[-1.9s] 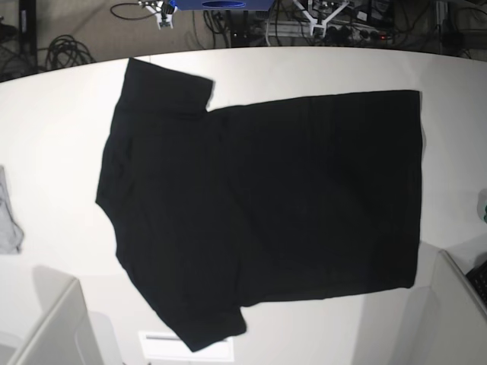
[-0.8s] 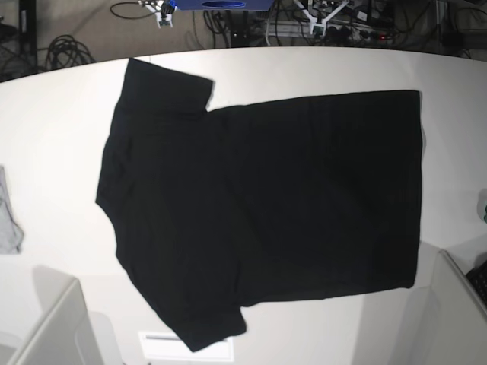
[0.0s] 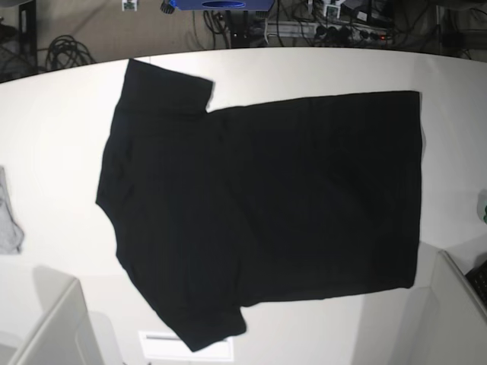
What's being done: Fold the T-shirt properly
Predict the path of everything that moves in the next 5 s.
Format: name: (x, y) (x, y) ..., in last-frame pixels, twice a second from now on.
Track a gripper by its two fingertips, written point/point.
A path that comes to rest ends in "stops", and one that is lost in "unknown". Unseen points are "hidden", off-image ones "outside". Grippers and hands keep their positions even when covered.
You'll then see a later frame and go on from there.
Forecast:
black T-shirt: (253, 200) (253, 200) (253, 200) (253, 200) (253, 200) (253, 200) (253, 200) (253, 200) (255, 193) (256, 187) (258, 185)
robot's left gripper: outside (338, 2)/(338, 2) (363, 24)/(363, 24) (399, 72)/(399, 72) (452, 81)/(437, 85) (450, 72)/(436, 76) (442, 78)/(422, 86) (434, 86)/(418, 97) (419, 101)/(404, 111) (411, 94)/(410, 94) (421, 82)/(420, 82)
robot's right gripper: outside outside (83, 36)/(83, 36) (101, 93)/(88, 87) (113, 112)/(103, 101) (135, 108)/(125, 101) (132, 102)/(131, 101) (133, 102)/(132, 101) (133, 101)/(133, 101) (129, 98)/(129, 98) (125, 84)/(124, 84)

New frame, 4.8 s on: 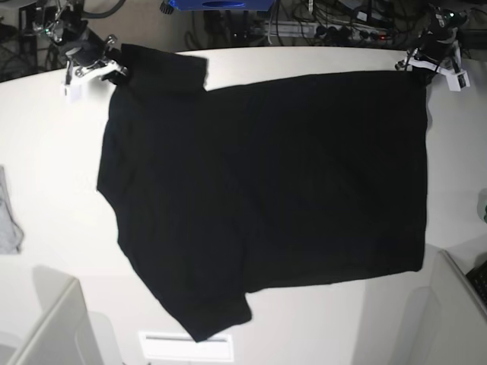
black T-shirt: (256, 182) (261, 189) (266, 195) (269, 203) (271, 212) stops
robot's left gripper: (418, 87)/(418, 88) (424, 84)/(423, 84) (427, 105)/(426, 106) (428, 135)/(427, 135) (433, 140)/(433, 140) (434, 152)/(434, 152) (435, 160)/(434, 160) (447, 153)/(427, 178) (456, 115)/(439, 140) (431, 127)/(415, 151) (427, 136)/(419, 149)
robot's right gripper: (121, 87)/(121, 87) (127, 101)/(127, 101) (130, 148)/(129, 148) (131, 181)/(131, 181) (145, 207)/(145, 207) (157, 218)/(157, 217) (156, 219)/(156, 219) (139, 231)/(124, 217) (114, 169)/(101, 150) (116, 154)/(107, 133) (117, 180)/(111, 158)

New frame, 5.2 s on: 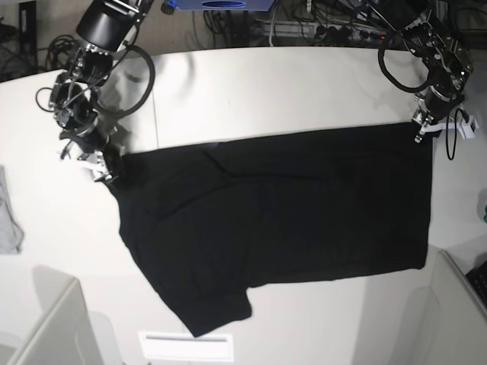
black T-shirt: (271, 214) (267, 197) (264, 178) (263, 156) (263, 150) stops
robot's left gripper: (424, 136)/(420, 144) (423, 132)/(423, 134) (431, 107)/(430, 108) (430, 83)/(429, 83) (432, 79)/(428, 83) (476, 67)/(463, 81) outside/(484, 126) outside/(472, 129) outside/(472, 127) outside/(471, 123) outside/(473, 133)
robot's right gripper: (115, 182)/(109, 162) (109, 158)/(109, 157) (98, 116)/(97, 115) (102, 86)/(102, 85) (105, 89)/(97, 78) (60, 95)/(50, 80) (104, 180)/(89, 168) (133, 252)/(117, 241) (147, 256)/(122, 248) (165, 251)/(139, 245) (152, 245)/(145, 243)

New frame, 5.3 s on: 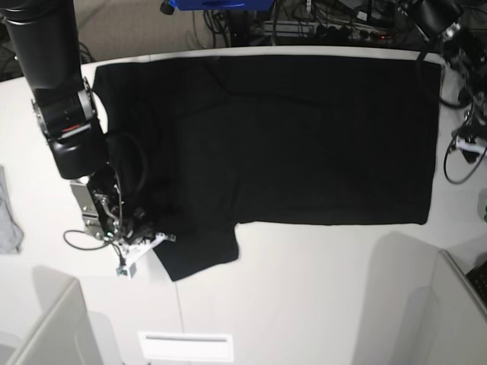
black T-shirt: (263, 150) (263, 150) (263, 150) (264, 150) (266, 151) (266, 151) (267, 151) (268, 148) (266, 141) (266, 131) (267, 123)
robot's left gripper: outside/(469, 160) (466, 204)/(441, 215) (452, 219)/(422, 228) (440, 212)/(410, 223) (430, 216)/(420, 220) (422, 218)/(420, 219) (418, 218)/(417, 219) (434, 203)/(433, 204) (426, 190)/(425, 190) (424, 158)/(423, 158) (424, 141)/(422, 141)
robot's right gripper: (150, 243)/(150, 243) (150, 244)/(150, 244) (149, 243)/(149, 243) (149, 244)/(149, 244) (149, 244)/(149, 244) (151, 243)/(150, 243) (146, 243)/(146, 243) (142, 233)/(142, 233) (148, 215)/(148, 215) (128, 205)/(128, 205) (136, 179)/(136, 179)

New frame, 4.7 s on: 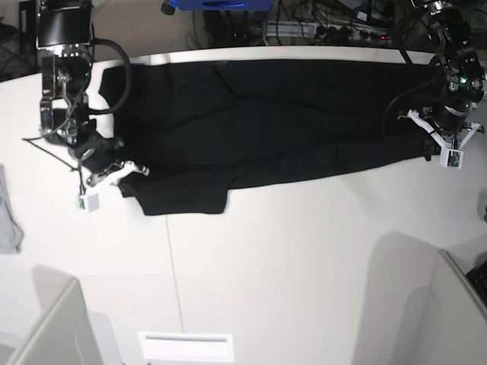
black T-shirt: (266, 126) (268, 121) (270, 116) (275, 110) (278, 103) (279, 102) (279, 102) (287, 110) (267, 141) (250, 162) (250, 162)
robot's left gripper: (426, 153)/(424, 153) (428, 142)/(426, 142) (438, 140)/(437, 140) (434, 131)/(433, 131) (446, 117)/(445, 117) (439, 107)/(436, 106) (480, 121)/(447, 109) (432, 93)/(432, 93) (416, 142)/(416, 141) (422, 189)/(422, 189) (477, 181)/(438, 179)
robot's right gripper: (131, 196)/(131, 196) (128, 174)/(127, 174) (136, 157)/(136, 157) (124, 138)/(124, 138) (133, 123)/(133, 123) (134, 121)/(134, 121) (139, 130)/(125, 125) (164, 116)/(164, 116) (130, 156)/(130, 156) (104, 183)/(104, 183) (123, 194)/(123, 194)

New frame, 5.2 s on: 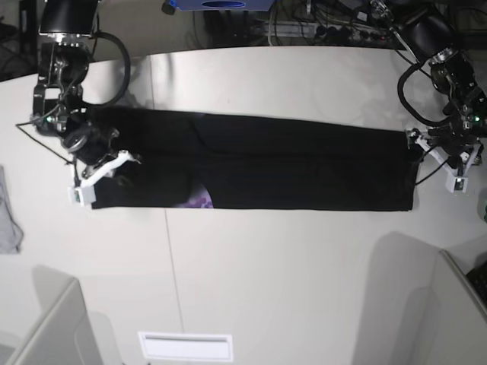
black T-shirt: (250, 162) (250, 162) (251, 162) (275, 160) (267, 159) (253, 159) (246, 158) (243, 158) stops
robot's left gripper: (445, 170)/(406, 167) (425, 165)/(389, 167) (404, 167)/(401, 167) (434, 174)/(430, 174) (394, 164)/(390, 163) (333, 158)/(329, 157) (288, 163)/(285, 162) (283, 166)/(279, 164) (269, 161)/(265, 160) (269, 161)/(265, 160) (279, 165)/(252, 152)
robot's right gripper: (129, 188)/(129, 188) (141, 177)/(141, 177) (143, 159)/(143, 159) (145, 148)/(145, 148) stops

